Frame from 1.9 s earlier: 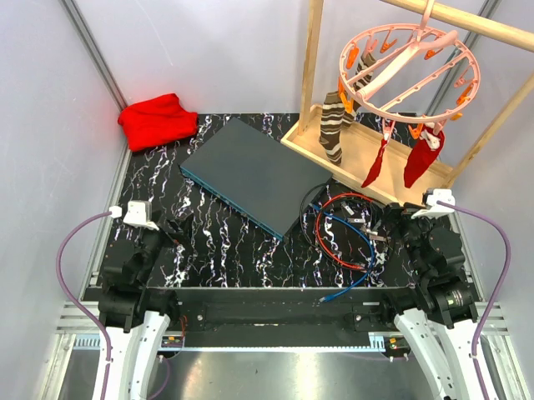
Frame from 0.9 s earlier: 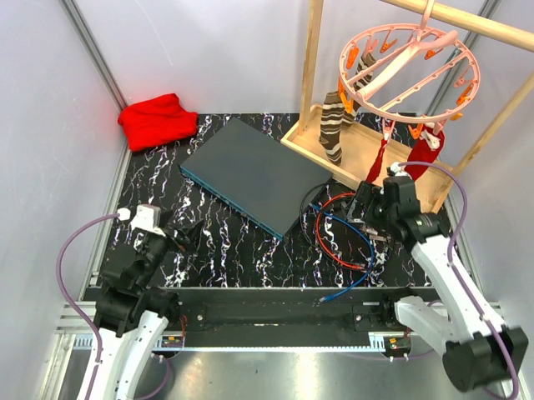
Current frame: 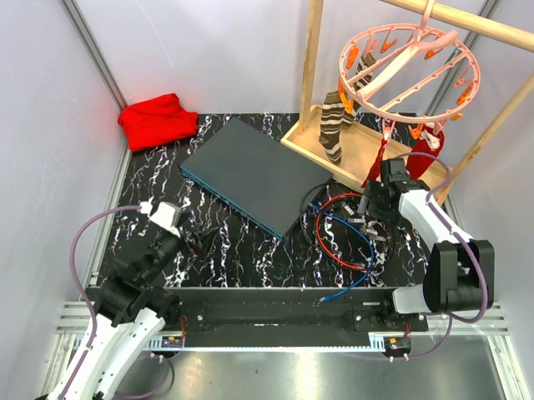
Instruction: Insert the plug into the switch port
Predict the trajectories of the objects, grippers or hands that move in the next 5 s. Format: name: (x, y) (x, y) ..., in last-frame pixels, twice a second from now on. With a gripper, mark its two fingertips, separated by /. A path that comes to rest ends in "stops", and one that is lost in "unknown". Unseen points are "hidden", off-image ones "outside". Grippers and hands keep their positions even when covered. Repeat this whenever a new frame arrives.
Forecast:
robot's left gripper: (192, 213)/(218, 227) (194, 214)/(220, 227) (193, 214)/(219, 227) (191, 213)/(217, 227) (190, 213)/(216, 229) (190, 213)/(216, 229) (191, 214)/(217, 229) (201, 215)/(225, 229) (226, 213)/(248, 225) (270, 208)/(294, 221) (296, 213)/(315, 225)
robot's right gripper: (362, 213)/(384, 221) (350, 217)/(369, 222) (346, 223)/(363, 229) (349, 212)/(367, 214) (343, 219)/(361, 219) (340, 219)/(353, 220) (350, 220)/(357, 221) (351, 219)/(351, 219) (336, 217)/(336, 217) (320, 213)/(320, 213) (317, 212)/(317, 212)

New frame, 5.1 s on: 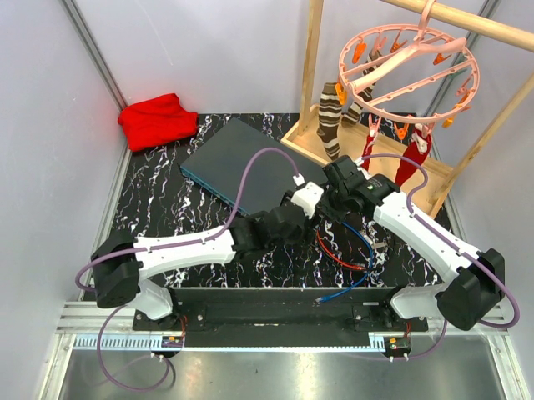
small silver plug module: hidden hidden (301, 209) (289, 211) (286, 211) (286, 212) (286, 212) (286, 212) (274, 216) (253, 224) (247, 223)
robot's left gripper: (300, 213)/(316, 224) (307, 218)/(308, 219) (296, 220)/(297, 221) (284, 219)/(286, 220) (286, 219)/(287, 220) (283, 216)/(289, 219) (275, 210)/(288, 217) (283, 216)/(285, 217) (272, 216)/(273, 217) (248, 231)/(250, 231) (242, 228)/(244, 229)
robot's right gripper: (317, 212)/(317, 212) (314, 211)/(314, 211) (308, 197)/(322, 210) (292, 197)/(301, 206) (288, 198)/(293, 203) (290, 202)/(290, 202) (291, 203)/(291, 203) (291, 204)/(291, 204) (286, 199)/(296, 205) (291, 205)/(311, 202) (294, 209)/(314, 202)

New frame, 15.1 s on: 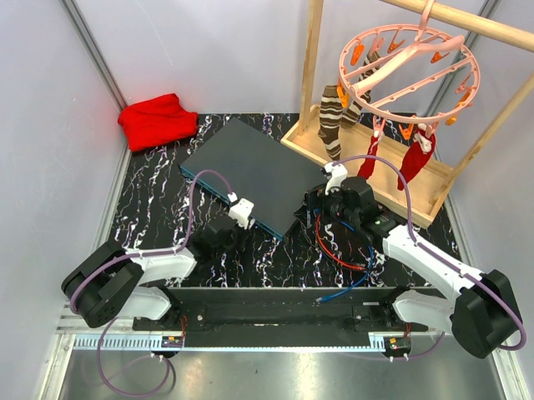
robot's left gripper: (248, 229)/(250, 230) (248, 229)/(250, 230) (249, 230)/(251, 231) (249, 230)/(250, 231) (248, 230)/(250, 231) (248, 230)/(249, 231) (248, 230)/(250, 231) (249, 226)/(250, 227) (251, 225)/(252, 226) (255, 220)/(257, 221) (238, 197)/(257, 206)
robot's right gripper: (296, 213)/(316, 205) (295, 213)/(316, 205) (295, 214)/(316, 206) (294, 215)/(315, 207) (293, 215)/(314, 207) (294, 215)/(314, 207) (294, 215)/(314, 206) (295, 216)/(315, 207) (295, 217)/(315, 208) (295, 218)/(315, 209) (295, 188)/(316, 182)

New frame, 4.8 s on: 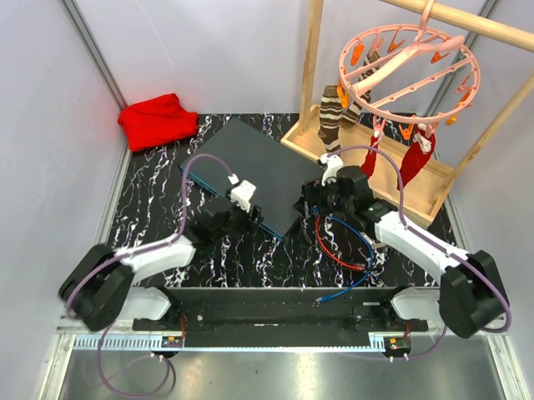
pink round clip hanger with socks: (409, 73) (410, 70) (419, 70) (422, 71) (423, 71) (424, 71) (417, 73) (412, 74) stops
robot's left gripper: (247, 207)/(262, 217) (228, 215)/(247, 219) (230, 227)/(244, 230) (234, 223)/(248, 226) (236, 223)/(249, 226) (239, 220)/(251, 223) (239, 221)/(252, 223) (238, 221)/(253, 223) (220, 207)/(244, 208) (180, 194)/(211, 196) (176, 193)/(208, 199)
robot's right gripper: (295, 205)/(316, 197) (294, 177)/(315, 172) (291, 170)/(312, 165) (295, 167)/(316, 160) (294, 168)/(314, 161) (294, 169)/(313, 162) (294, 169)/(312, 162) (294, 169)/(312, 162) (294, 168)/(313, 161) (299, 194)/(319, 187) (338, 222)/(351, 222)

